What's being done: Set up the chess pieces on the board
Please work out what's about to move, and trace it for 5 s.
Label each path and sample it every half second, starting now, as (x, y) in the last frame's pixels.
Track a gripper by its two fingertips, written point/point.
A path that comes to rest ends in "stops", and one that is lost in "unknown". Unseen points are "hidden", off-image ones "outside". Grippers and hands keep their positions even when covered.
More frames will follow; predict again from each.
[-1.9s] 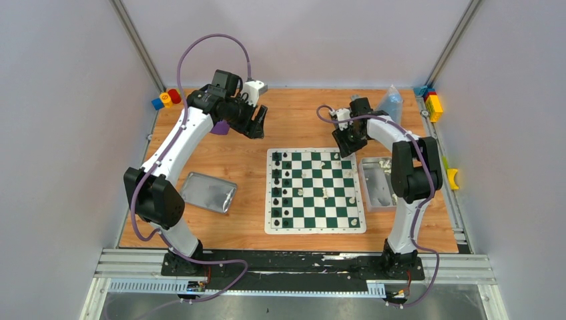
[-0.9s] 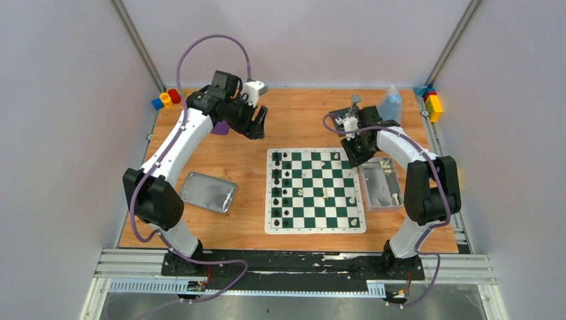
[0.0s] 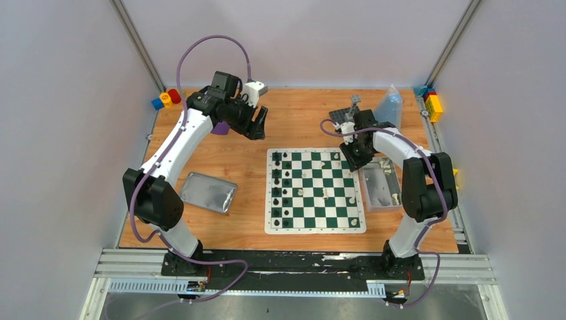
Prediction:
robot's left gripper: (250, 128)/(264, 137) (250, 129)/(264, 138) (250, 129)/(264, 138) (250, 129)/(264, 138) (250, 129)/(264, 138) (242, 128)/(259, 138) (229, 122)/(249, 132) stops
robot's right gripper: (351, 170)/(356, 168) (353, 171)/(354, 170) (349, 162)/(351, 161) (347, 163)/(348, 162) (342, 160)/(350, 155) (307, 175)/(313, 167) (296, 191)/(302, 182) (297, 194)/(301, 188) (304, 187)/(305, 186) (337, 170)/(338, 169) (346, 187)/(347, 186)

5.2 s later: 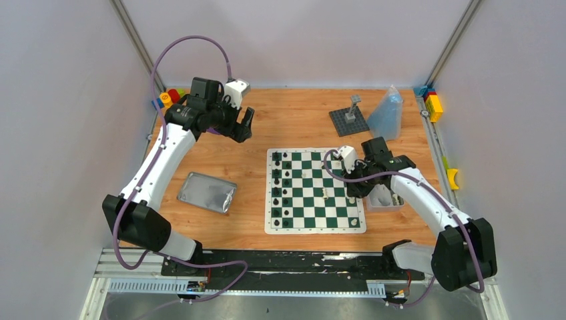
robot's left gripper: (231, 123)/(251, 134) (231, 125)/(251, 136) (231, 125)/(251, 136) (231, 125)/(251, 136) (231, 125)/(251, 136) (231, 126)/(250, 137) (230, 126)/(250, 137) (230, 126)/(250, 137) (239, 128)/(256, 140) (281, 142)/(291, 148) (303, 151)/(310, 152)
robot's right gripper: (348, 194)/(349, 193) (351, 207)/(352, 206) (351, 209)/(352, 208) (350, 212)/(354, 207) (338, 196)/(345, 188) (324, 189)/(330, 183) (321, 194)/(326, 189) (322, 192)/(324, 191) (315, 175)/(317, 173) (310, 164)/(312, 161) (311, 164)/(312, 161)

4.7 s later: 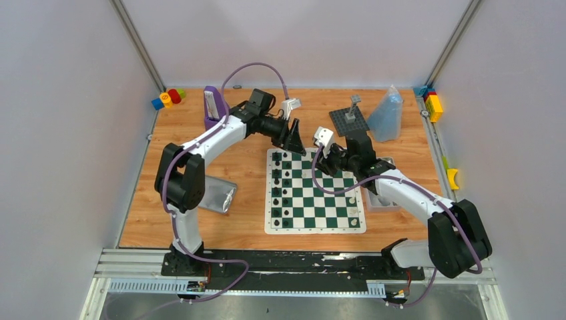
robot's left gripper: (298, 150)/(306, 153) (306, 152)/(311, 153) (312, 157)/(315, 158) (312, 159)/(315, 160) (313, 160)/(313, 160) (310, 160)/(310, 160) (321, 178)/(321, 178) (330, 183)/(330, 183) (328, 180)/(331, 188) (313, 164)/(321, 184) (272, 141)/(285, 160)
robot's right gripper: (311, 163)/(312, 161) (310, 164)/(312, 161) (310, 164)/(312, 162) (311, 164)/(312, 161) (311, 164)/(312, 161) (318, 168)/(326, 156) (359, 149)/(371, 143) (368, 150)/(381, 146) (367, 152)/(379, 148) (358, 159)/(369, 154) (327, 182)/(335, 173)

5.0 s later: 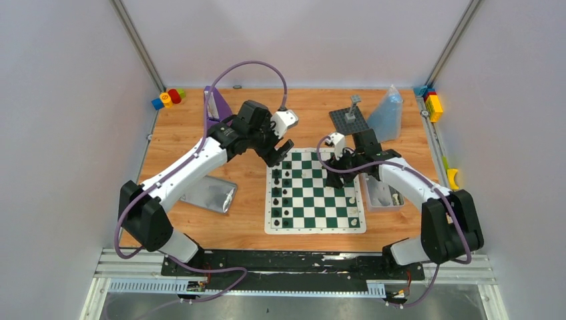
robot's left gripper: (271, 140)/(284, 159) (269, 139)/(283, 158) (268, 138)/(282, 157) (268, 138)/(282, 157) (268, 137)/(282, 156) (268, 137)/(282, 157) (268, 137)/(283, 157) (258, 134)/(275, 151) (234, 124)/(254, 135) stops
robot's right gripper: (326, 184)/(334, 174) (323, 183)/(328, 177) (325, 183)/(329, 179) (331, 181)/(333, 179) (345, 186)/(346, 184) (349, 187)/(351, 185) (345, 190)/(353, 183) (327, 167)/(335, 160) (303, 172)/(309, 165) (302, 175)/(305, 170) (306, 172)/(307, 170)

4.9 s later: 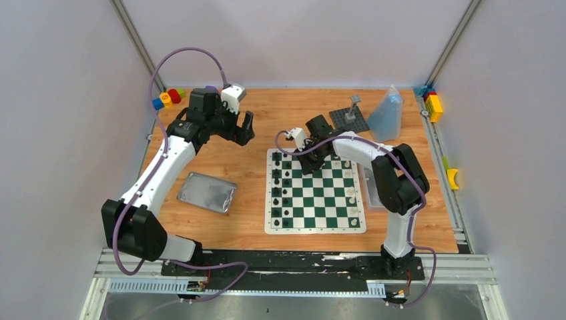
robot's right gripper: (305, 173)/(306, 171) (330, 165)/(332, 164) (337, 170)/(338, 169) (337, 172)/(338, 171) (334, 174)/(341, 169) (325, 161)/(334, 153) (315, 159)/(323, 153) (319, 166)/(324, 162) (320, 164)/(323, 162) (319, 170)/(323, 168) (319, 170)/(322, 167)

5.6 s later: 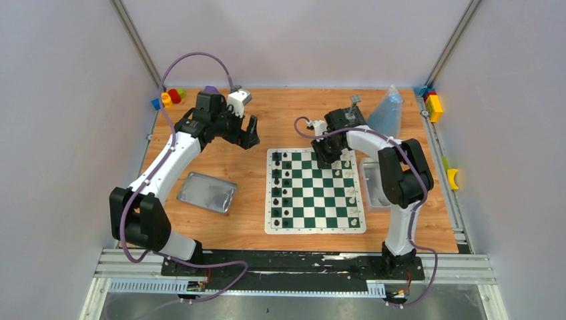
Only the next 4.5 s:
robot's right gripper: (319, 167)/(321, 166) (323, 167)/(323, 166) (321, 168)/(326, 164) (320, 168)/(324, 165) (319, 167)/(321, 165) (323, 168)/(323, 167) (333, 191)/(333, 190) (345, 207)/(345, 205) stops

